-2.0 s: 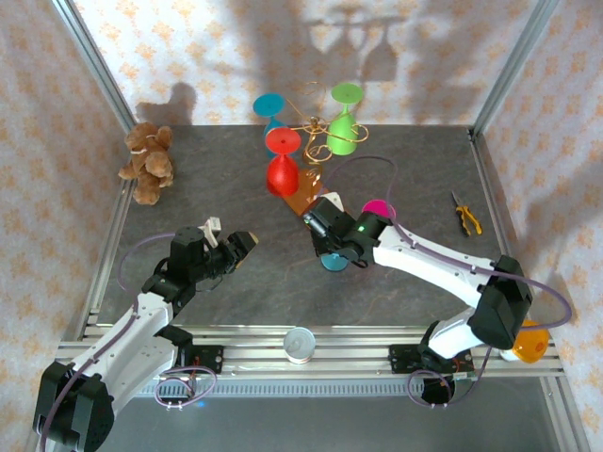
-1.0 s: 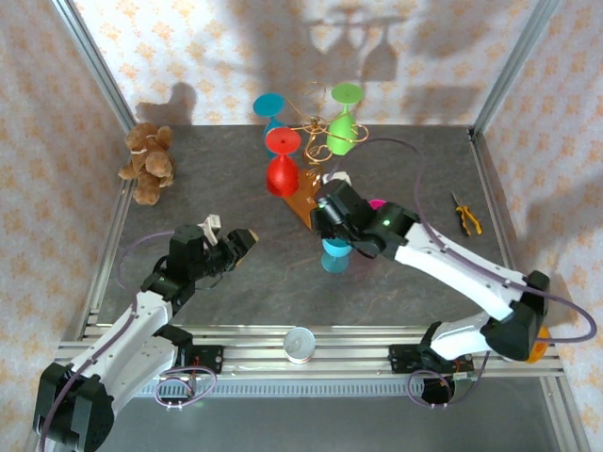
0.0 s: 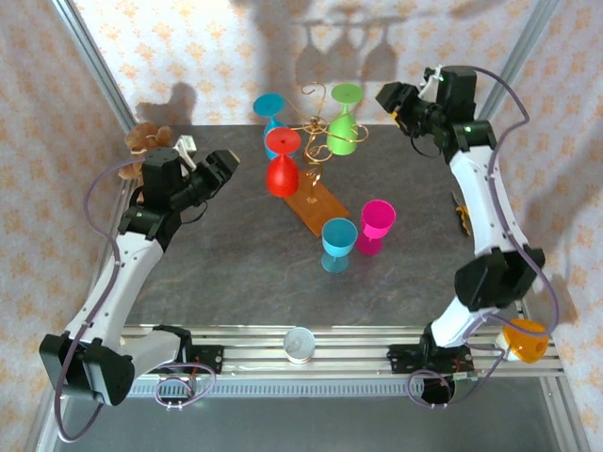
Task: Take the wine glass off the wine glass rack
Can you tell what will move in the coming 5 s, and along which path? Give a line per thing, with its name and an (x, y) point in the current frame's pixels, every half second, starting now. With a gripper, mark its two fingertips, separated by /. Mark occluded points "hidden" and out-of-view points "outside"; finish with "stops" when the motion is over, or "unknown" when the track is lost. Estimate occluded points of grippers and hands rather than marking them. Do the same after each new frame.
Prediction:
green wine glass: (343, 123) (343, 123) (342, 123) (342, 123) (341, 123) (344, 121) (352, 117) (351, 119) (355, 113) (357, 117) (354, 119)
robot's left gripper: (225, 171)/(236, 158) (225, 163)/(236, 150) (225, 159)/(235, 146) (225, 159)/(235, 145) (226, 162)/(236, 149) stops
robot's right gripper: (378, 97)/(389, 111) (362, 81)/(368, 90) (357, 86)/(363, 95) (353, 87)/(359, 96) (354, 89)/(357, 94) (355, 89)/(357, 92) (357, 86)/(357, 86) (356, 86)/(357, 86) (360, 81)/(360, 81) (362, 84)/(362, 85) (357, 88)/(357, 88)

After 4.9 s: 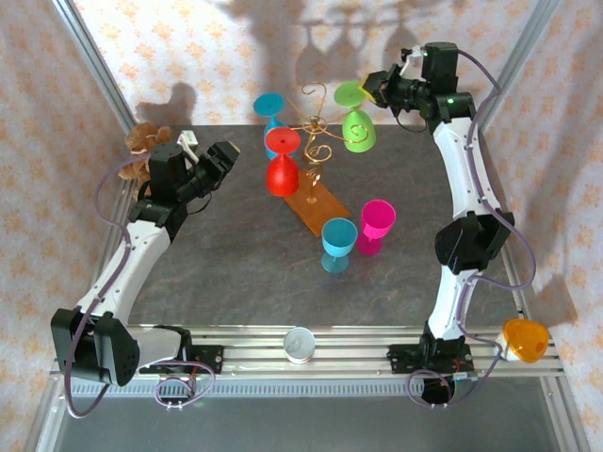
green wine glass: (355, 120) (347, 119) (341, 118) (339, 112) (344, 105) (361, 103) (390, 109) (412, 132) (388, 173) (351, 215) (311, 241)
robot's left gripper: (228, 163)/(237, 149) (228, 165)/(236, 152) (227, 164)/(236, 151) (227, 164)/(236, 150) (227, 163)/(235, 149) (227, 163)/(235, 149) (221, 164)/(230, 151) (218, 174)/(228, 161) (212, 191)/(223, 178) (208, 214)/(220, 203) (204, 239)/(217, 227)
robot's right gripper: (359, 87)/(359, 87) (349, 89)/(349, 89) (341, 90)/(341, 90) (344, 78)/(344, 78) (346, 74)/(346, 74) (369, 69)/(369, 69) (395, 77)/(395, 77) (421, 99)/(421, 99) (387, 156)/(387, 156) (344, 198)/(344, 198) (283, 232)/(283, 232)

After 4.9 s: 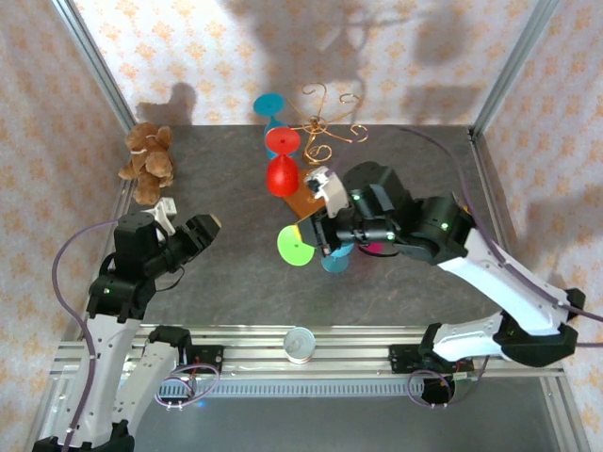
green wine glass: (318, 240) (286, 246) (280, 234) (280, 228) (282, 223) (282, 224) (276, 224) (271, 225) (272, 224) (271, 223) (266, 223)
robot's left gripper: (206, 233)/(218, 222) (202, 252)/(215, 240) (206, 261)/(219, 248) (221, 262)/(231, 248) (231, 258)/(238, 243) (235, 258)/(240, 243) (237, 257)/(240, 242) (238, 255)/(240, 244) (239, 253)/(240, 247) (239, 255)/(240, 246) (240, 248)/(240, 245)
robot's right gripper: (297, 228)/(297, 228) (260, 247)/(260, 247) (252, 260)/(253, 259) (248, 257)/(248, 256) (251, 254)/(251, 254) (249, 253)/(249, 253) (244, 256)/(244, 256) (236, 256)/(237, 256) stops

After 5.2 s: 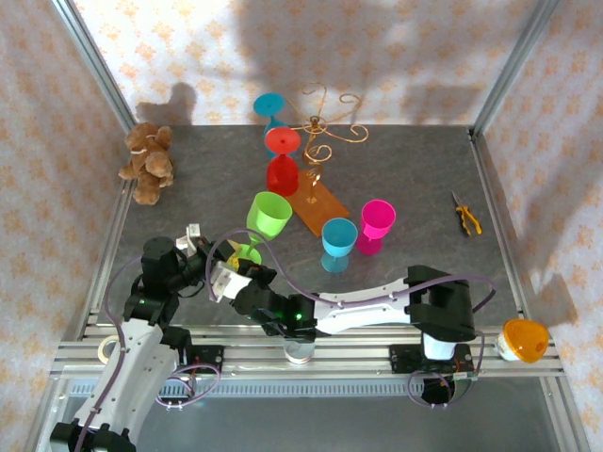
green wine glass: (264, 224) (262, 223) (261, 220) (259, 223) (260, 226) (260, 225) (258, 223) (274, 228) (299, 254) (325, 276) (337, 282)
robot's left gripper: (240, 247)/(240, 246) (241, 244)/(241, 244) (239, 240)/(239, 240) (240, 240)/(240, 240) (239, 243)/(239, 243) (239, 242)/(239, 242) (238, 241)/(238, 241) (237, 246)/(238, 238) stops
robot's right gripper: (235, 260)/(235, 260) (234, 262)/(236, 258) (229, 261)/(235, 254) (221, 229)/(242, 212) (242, 217)/(266, 201) (239, 226)/(253, 215) (243, 230)/(243, 229) (257, 236)/(257, 236) (284, 261)/(285, 261) (314, 277)/(314, 277) (327, 280)/(327, 280)

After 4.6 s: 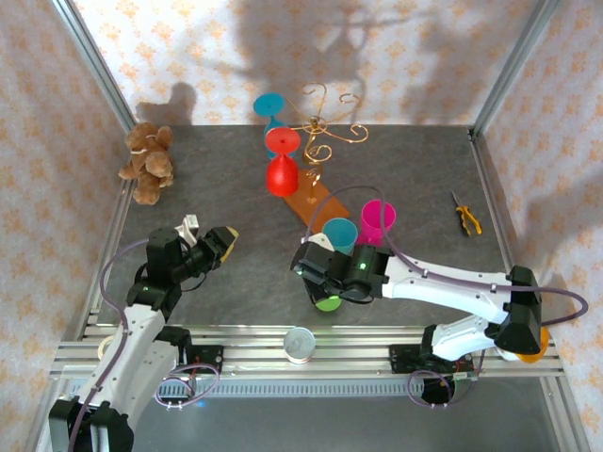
robot's left gripper: (232, 243)/(237, 234) (232, 244)/(237, 234) (233, 244)/(237, 234) (233, 244)/(237, 234) (231, 236)/(236, 227) (228, 197)/(233, 188) (229, 158)/(236, 146) (237, 146)/(243, 133) (239, 145)/(244, 133) (239, 142)/(245, 130) (239, 137)/(244, 126)
robot's right gripper: (317, 279)/(318, 279) (326, 279)/(327, 279) (325, 279)/(326, 279) (319, 275)/(328, 273) (315, 257)/(326, 253) (332, 217)/(345, 215) (313, 169)/(330, 168) (291, 132)/(310, 133) (285, 169)/(302, 173) (274, 168)/(285, 175) (280, 155)/(288, 164)

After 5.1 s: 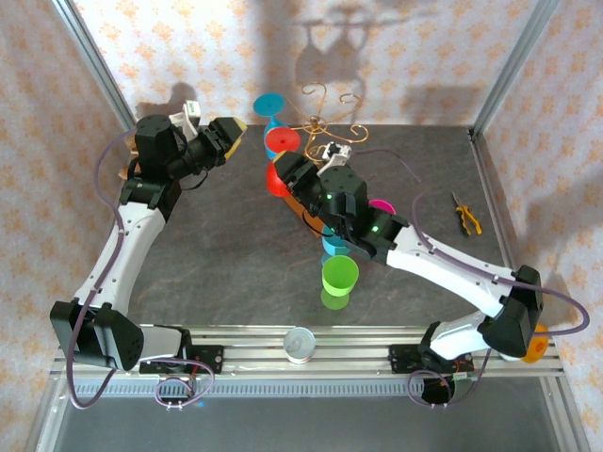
robot's right gripper: (279, 156)/(286, 165) (280, 159)/(286, 166) (279, 158)/(285, 166) (278, 154)/(285, 164) (282, 151)/(287, 159) (286, 144)/(290, 152) (285, 141)/(288, 149) (285, 144)/(286, 147) stops

